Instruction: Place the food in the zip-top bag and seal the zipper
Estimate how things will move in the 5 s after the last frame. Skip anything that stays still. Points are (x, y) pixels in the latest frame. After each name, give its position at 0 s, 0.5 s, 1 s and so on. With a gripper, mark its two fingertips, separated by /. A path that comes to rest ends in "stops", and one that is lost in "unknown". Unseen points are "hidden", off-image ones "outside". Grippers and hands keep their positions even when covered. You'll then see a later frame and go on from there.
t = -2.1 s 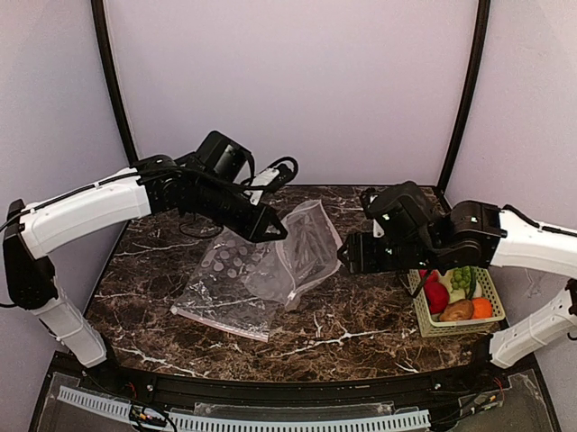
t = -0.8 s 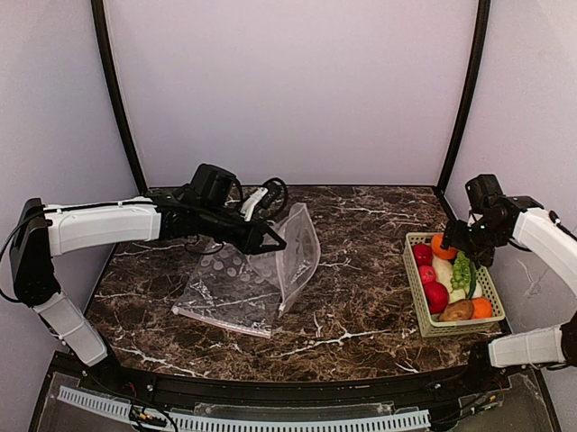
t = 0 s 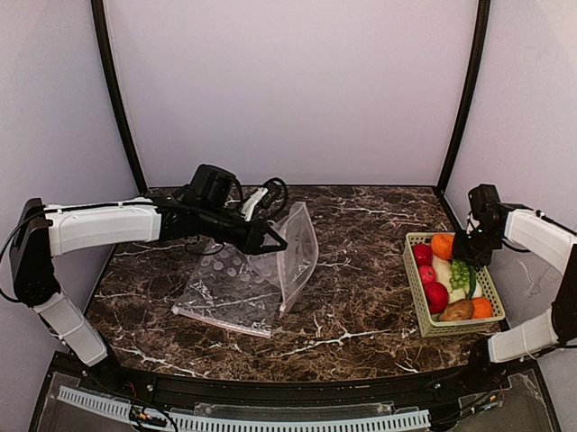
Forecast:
clear zip-top bag: (285, 257) (285, 257) (284, 254) (284, 255) (284, 255) (283, 255) (281, 256) (278, 258) (269, 257) (277, 264) (292, 258)
bunch of green grapes: (462, 273) (464, 274) (468, 255) (406, 263) (344, 272) (314, 266) (313, 249) (308, 241) (300, 239) (304, 240) (317, 246)
left gripper: (287, 244)/(286, 247) (288, 245)/(287, 248) (288, 243)/(287, 247) (288, 243)/(287, 247) (289, 244)/(288, 247) (289, 244)/(288, 248) (293, 248)/(292, 251) (291, 250)/(290, 253) (277, 246)/(276, 250) (292, 247)/(291, 251) (300, 232)/(300, 235)
right gripper: (456, 257)/(465, 262) (459, 256)/(465, 259) (464, 237)/(468, 241) (399, 245)/(402, 250) (332, 253)/(335, 258) (302, 243)/(306, 249) (305, 224)/(309, 230) (303, 217)/(307, 223) (296, 214)/(300, 221) (297, 217)/(301, 223) (307, 227)/(312, 233)

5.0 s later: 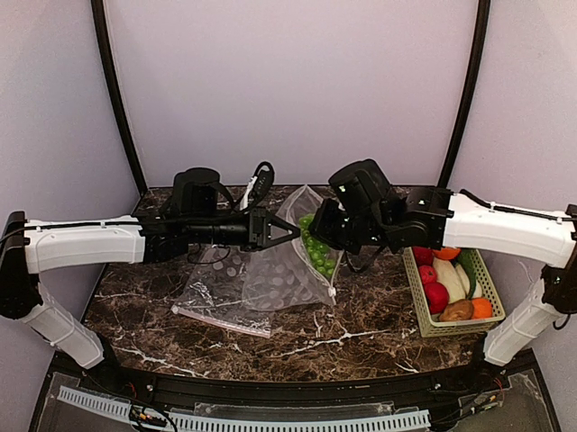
clear zip-top bag: (293, 257) (290, 258) (284, 262) (272, 272) (265, 277) (262, 277) stops
bunch of green grapes: (318, 247) (310, 264) (285, 286) (286, 284) (280, 288) (277, 288) stops
large orange: (445, 247) (445, 247) (445, 247) (445, 247) hidden (445, 247) (445, 247) (445, 247) (445, 247) (447, 242) (445, 231)
left gripper: (300, 230)/(300, 234) (299, 234)/(298, 238) (289, 241)/(288, 245) (263, 258)/(262, 262) (252, 271)/(251, 274) stops
right gripper: (308, 228)/(313, 234) (302, 226)/(313, 240) (317, 214)/(336, 233) (376, 223)/(393, 242) (423, 248)/(433, 260) (434, 238)/(453, 251) (435, 237)/(457, 246) (432, 240)/(459, 247) (433, 241)/(458, 248) (435, 236)/(459, 244) (434, 224)/(452, 232)

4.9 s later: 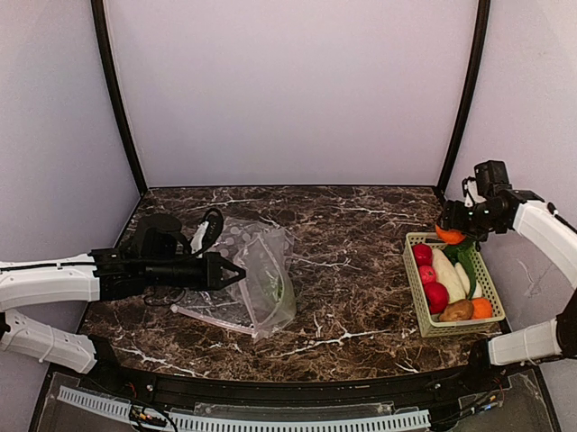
clear zip-top bag: (259, 276) (263, 278) (267, 282) (270, 282) (272, 281) (273, 279) (273, 277) (274, 274) (275, 274) stops
bunch of green grapes: (274, 287) (280, 291) (286, 296) (289, 296) (291, 295) (291, 296) (291, 297) hidden hidden hidden hidden
large orange: (451, 230) (420, 231) (358, 250) (302, 268) (281, 272) (287, 276) (296, 282) (303, 286) (303, 290) (299, 295) (298, 292)
left gripper: (246, 272)/(245, 275) (254, 274)/(253, 278) (262, 279)/(262, 282) (266, 276)/(265, 279) (266, 273)/(266, 277) (269, 271)/(269, 275) (272, 270)/(271, 273) (272, 269)/(271, 272) (271, 269)/(270, 272) (273, 270)/(272, 274) (275, 261)/(274, 264)
right gripper: (439, 224)/(461, 232) (411, 222)/(413, 229) (354, 240)/(348, 249) (297, 260)/(290, 269) (275, 264)/(268, 272) (276, 268)/(272, 278) (282, 273)/(281, 287) (288, 273)/(289, 292) (285, 271)/(291, 290) (276, 267)/(295, 287) (296, 257)/(322, 279)

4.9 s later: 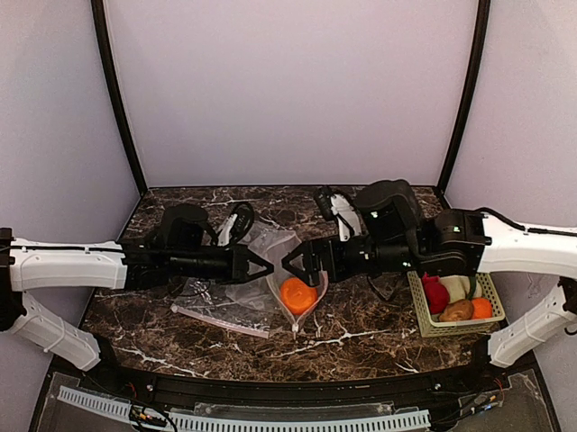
large orange: (298, 295) (295, 282) stops
green chili pepper: (470, 273) (470, 273) (470, 273) (470, 273) (469, 273) (468, 272) (467, 266) (464, 248) (428, 246) (372, 258) (325, 269)
left gripper: (274, 266)/(273, 270) (279, 245)/(278, 249) (280, 239)/(279, 243) (275, 245)/(274, 248) stops
right gripper: (282, 262)/(310, 284) (337, 244)/(355, 263) (416, 237)/(424, 249) (453, 254)/(470, 268) (458, 263)/(473, 275) (462, 269)/(473, 278) (462, 270)/(472, 275) (461, 256)/(468, 262) (428, 256)/(434, 262) (374, 267)/(380, 274) (328, 278)/(335, 284)

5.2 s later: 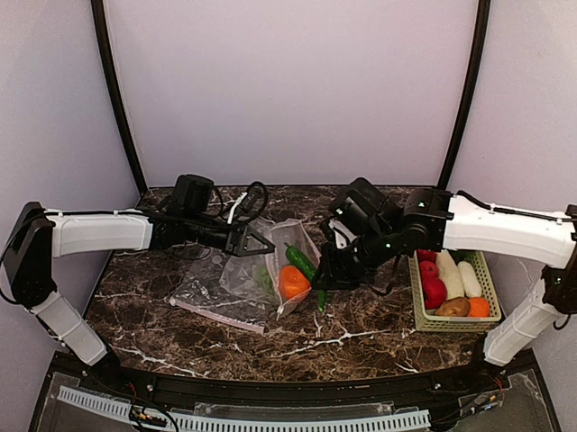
green chili pepper: (307, 273) (307, 258) (299, 269) (301, 271) stops
left gripper: (275, 247)/(274, 251) (284, 257)/(283, 261) (286, 261)/(285, 265) (285, 258)/(284, 262) (283, 255)/(282, 259) (276, 253)/(276, 257) stops
right gripper: (312, 282)/(318, 288) (307, 264)/(313, 270) (292, 265)/(300, 272) (289, 261)/(298, 271) (292, 255)/(299, 268) (314, 245)/(326, 260) (357, 237)/(371, 253) (410, 232)/(425, 247) (464, 227)/(479, 242) (469, 228)/(482, 240) (474, 224)/(483, 234)

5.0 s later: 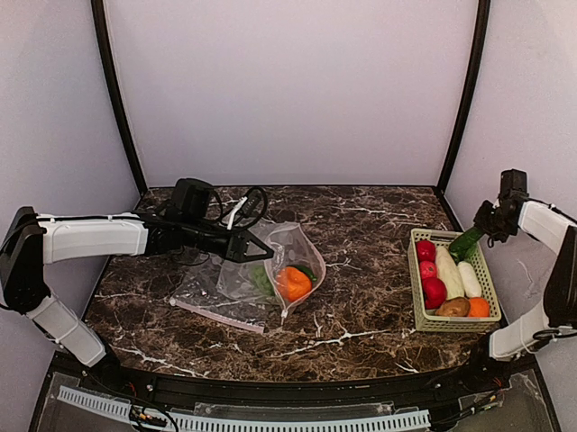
clear zip-top bag: (274, 269) (274, 269) (274, 269) (274, 269) (274, 259) (273, 255) (273, 253) (273, 252) (271, 250) (265, 243) (259, 237)
bunch of green grapes: (263, 280) (263, 280) (263, 280) (263, 280) (263, 279) (263, 278) (263, 278) (263, 278) (258, 278) (246, 282) (233, 285)
large orange: (293, 283) (293, 283) (293, 283) (293, 283) (291, 273) (289, 268) (288, 263) (288, 264) (282, 265) (266, 266) (250, 267)
green chili pepper: (304, 272) (304, 272) (304, 272) (304, 272) (300, 264) (297, 258) hidden hidden (287, 256) (265, 256) (243, 255)
dark green cucumber: (467, 240) (438, 232) (410, 224) (347, 227) (315, 227) hidden hidden hidden (265, 267) (250, 266) (236, 264)
left gripper: (273, 252)/(272, 256) (273, 252)/(272, 256) (273, 252)/(272, 256) (273, 252)/(272, 256) (280, 232)/(279, 236) (283, 224)/(282, 227) (282, 217)/(281, 221) (281, 218)/(280, 222) (278, 214)/(277, 218) (270, 200)/(269, 204) (262, 187)/(262, 190)
right gripper: (474, 224)/(483, 234) (448, 213)/(457, 224) (421, 203)/(431, 213) (358, 200)/(368, 214) (318, 207)/(326, 227) (287, 226)/(293, 244) (282, 235)/(287, 257) (300, 245)/(306, 262) (312, 247)/(317, 259) (306, 233)/(310, 242) (301, 219)/(303, 225)

